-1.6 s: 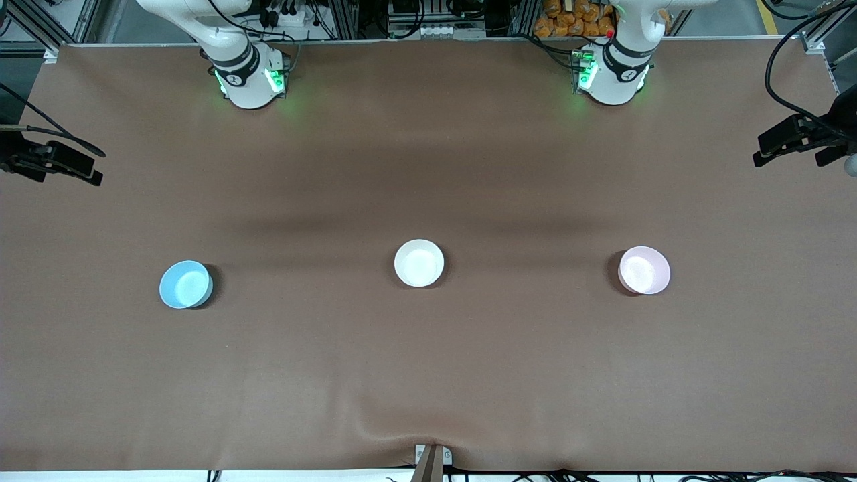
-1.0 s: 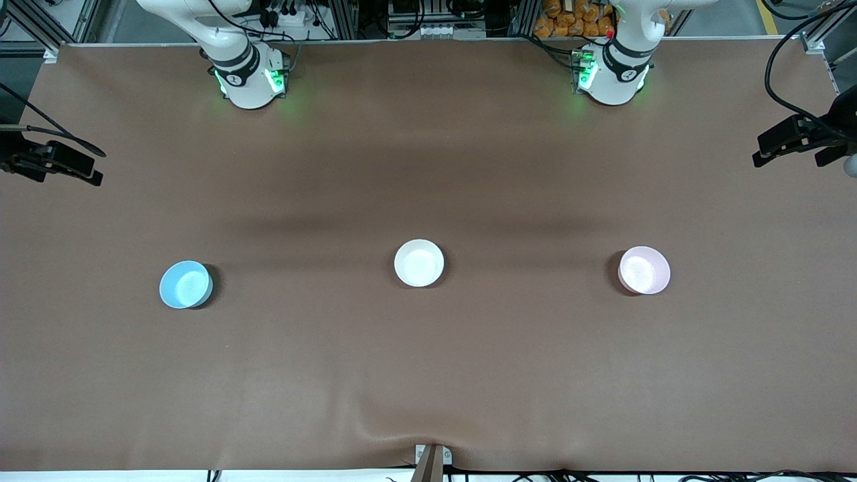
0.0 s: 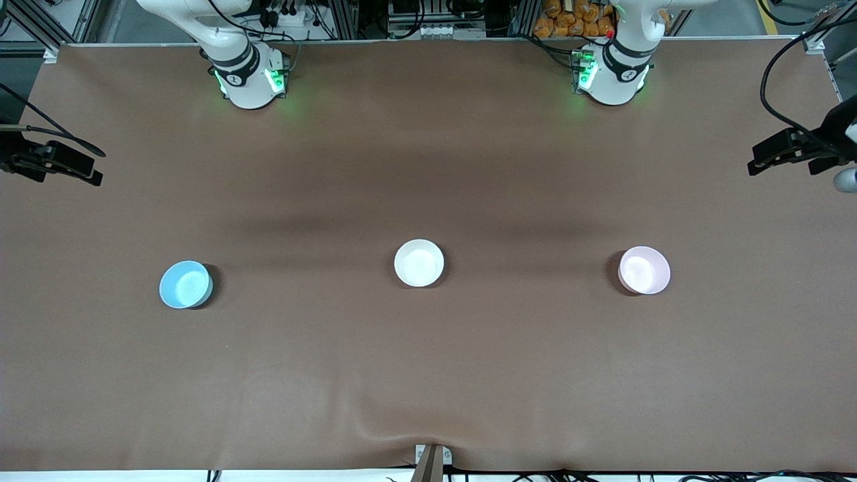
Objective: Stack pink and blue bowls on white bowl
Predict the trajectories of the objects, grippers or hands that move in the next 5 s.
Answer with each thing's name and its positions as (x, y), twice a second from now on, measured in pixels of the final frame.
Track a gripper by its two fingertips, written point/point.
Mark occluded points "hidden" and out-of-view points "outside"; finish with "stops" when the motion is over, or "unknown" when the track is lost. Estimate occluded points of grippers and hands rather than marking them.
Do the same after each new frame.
pink bowl: (644, 270) (644, 270) (644, 270) (644, 270) (644, 270) (644, 270) (642, 271) (637, 274) (612, 278) (519, 266) (454, 264)
robot's left gripper: (752, 171)/(807, 169) (727, 218)/(777, 216) (689, 256)/(732, 256) (664, 268)/(702, 268) (661, 274)/(691, 275) (661, 275)/(680, 276) (666, 275)/(671, 275) (662, 275)/(663, 275) (640, 280)/(641, 280) (544, 263)/(545, 263) (469, 262)/(470, 262)
robot's right gripper: (47, 177)/(99, 180) (47, 177)/(98, 180) (46, 177)/(98, 180) (46, 177)/(98, 180) (46, 177)/(97, 181) (45, 177)/(97, 181) (45, 177)/(97, 181) (44, 178)/(96, 182) (66, 191)/(117, 194) (78, 226)/(124, 232) (102, 258)/(141, 266)

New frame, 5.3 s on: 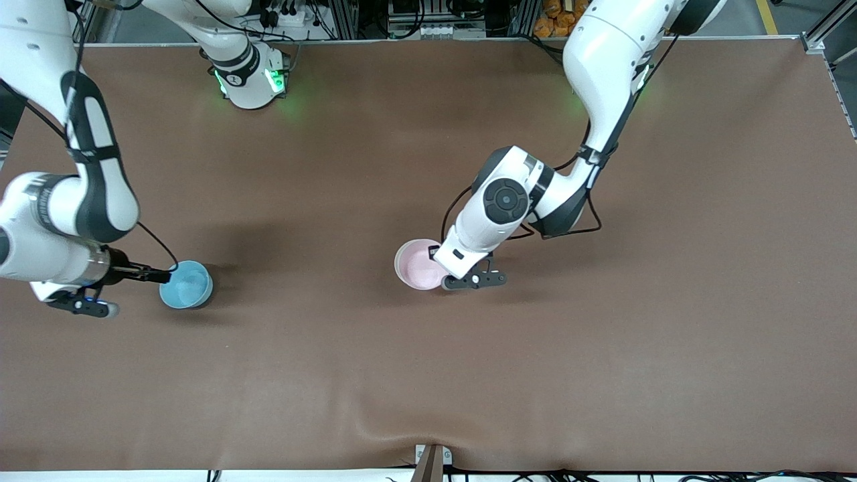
blue bowl: (186, 285) (186, 285) (186, 285) (180, 286) (197, 276) (259, 265) (326, 262) (366, 260) (406, 259) (417, 262) (418, 264)
robot's left gripper: (447, 262)/(448, 262) (443, 262)/(443, 262) (439, 262)/(440, 262) (438, 261)/(441, 261) (432, 268)/(460, 266) (501, 293)/(540, 286) (569, 302)/(609, 292) (645, 268)/(692, 263) (680, 193)/(733, 187) (706, 165)/(762, 163) (735, 176)/(791, 175)
robot's right gripper: (131, 269)/(166, 277) (143, 273)/(175, 282) (157, 275)/(172, 280) (165, 279)/(166, 279) (172, 268)/(173, 269) (231, 259)/(231, 259) (340, 237)/(340, 238) (389, 241)/(390, 242) (396, 246)/(397, 247) (394, 250)/(398, 253) (361, 250)/(386, 267)

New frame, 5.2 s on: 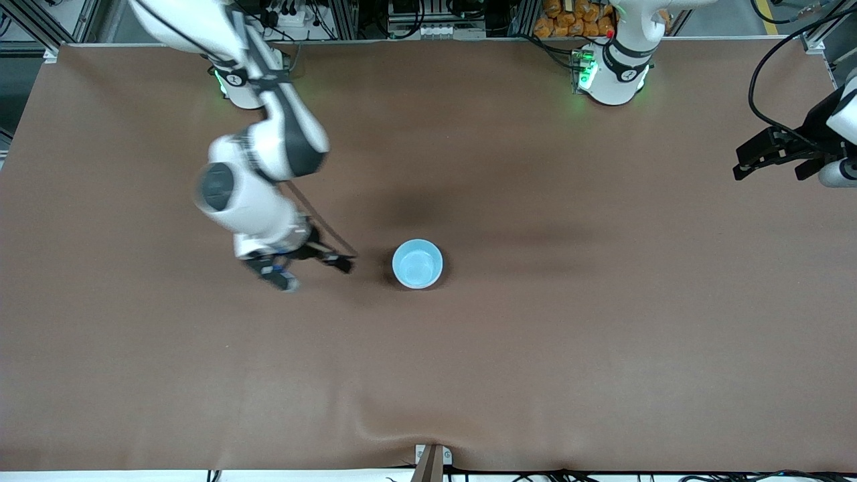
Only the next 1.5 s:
robot's right gripper: (317, 252)/(347, 269) (202, 248)/(234, 259) (123, 221)/(162, 223) (63, 184)/(114, 184)

